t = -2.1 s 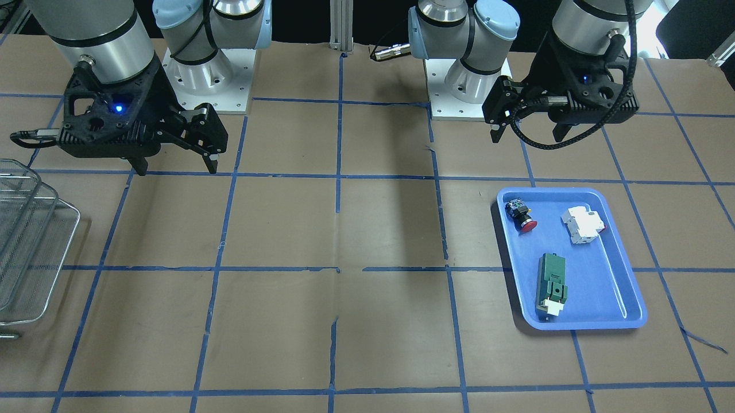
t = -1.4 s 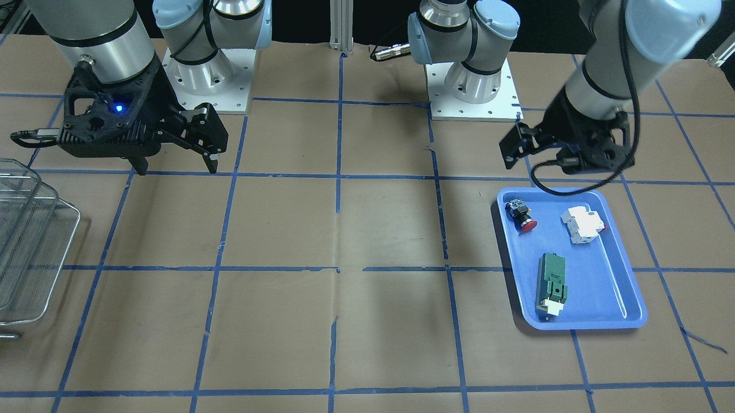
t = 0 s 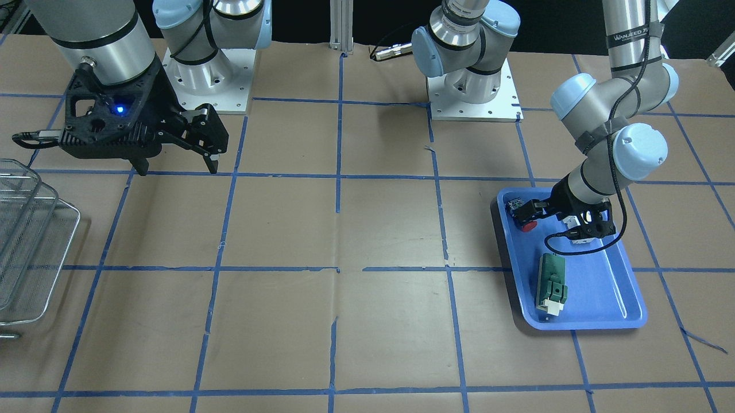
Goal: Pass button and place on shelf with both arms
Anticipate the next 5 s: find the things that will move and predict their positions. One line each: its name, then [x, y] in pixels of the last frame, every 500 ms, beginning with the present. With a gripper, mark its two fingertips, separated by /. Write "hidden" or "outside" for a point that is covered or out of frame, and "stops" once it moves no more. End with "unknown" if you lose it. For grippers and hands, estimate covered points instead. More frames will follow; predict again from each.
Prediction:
red-capped black push button: [521, 215] [521, 215] [521, 215] [521, 215] [522, 215] [523, 215] [526, 217] [530, 222] [461, 195] [382, 164] [302, 132]
robot's left gripper: [556, 218]/[521, 223] [550, 214]/[516, 218] [543, 210]/[510, 214] [540, 209]/[509, 213] [537, 206]/[508, 210] [535, 205]/[508, 208] [529, 207]/[515, 209] [535, 213]/[519, 214] [467, 198]/[448, 191] [359, 152]/[347, 136] [315, 148]/[312, 130]
robot's right gripper: [212, 169]/[148, 171] [212, 169]/[148, 171] [212, 169]/[148, 171] [212, 169]/[148, 171] [212, 169]/[148, 171] [212, 169]/[147, 171] [213, 169]/[148, 171] [213, 169]/[150, 171] [213, 169]/[149, 171] [184, 176]/[119, 175] [99, 175]/[40, 170]

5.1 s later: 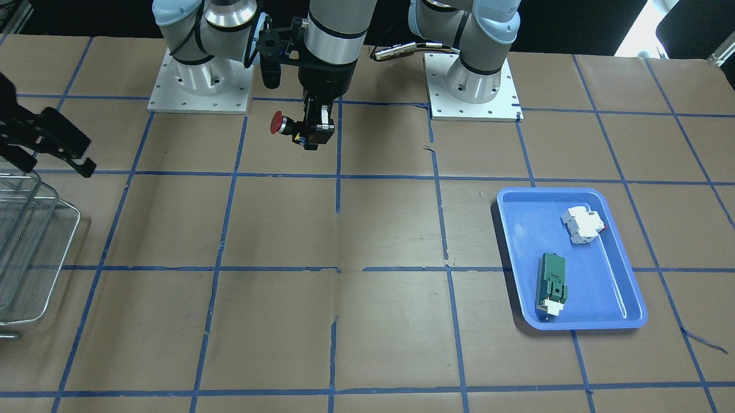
robot's right gripper: [90, 172]/[34, 168] [72, 147]/[37, 153] [134, 118]/[114, 141] [188, 111]/[170, 140] [225, 107]/[210, 137] [263, 107]/[244, 138] [286, 103]/[267, 133] [288, 109]/[271, 136] [293, 109]/[276, 136] [296, 111]/[281, 134] [295, 116]/[286, 131]

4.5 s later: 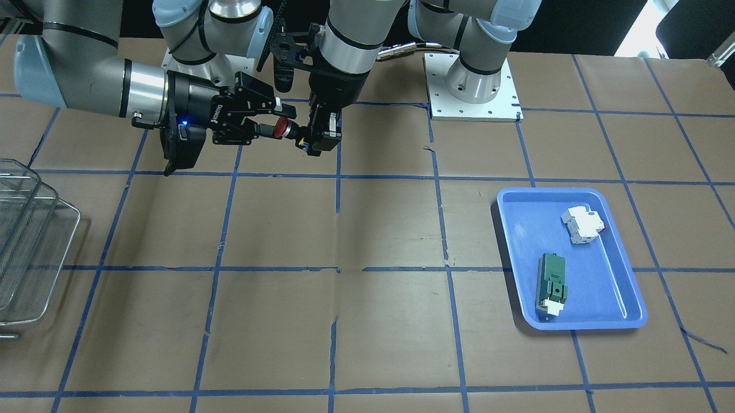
robot's left gripper: [313, 154]/[312, 137] [313, 154]/[312, 136] [316, 158]/[313, 127] [368, 182]/[351, 141] [473, 195]/[432, 162] [533, 171]/[479, 160] [532, 155]/[479, 153] [524, 152]/[471, 151] [523, 152]/[470, 151] [525, 152]/[472, 151] [528, 156]/[474, 155]
robot's right gripper: [296, 112]/[281, 134] [295, 116]/[286, 131] [295, 117]/[285, 131] [255, 126]/[243, 139] [118, 150]/[98, 159] outside outside outside outside [28, 157]/outside [146, 155]/[80, 157]

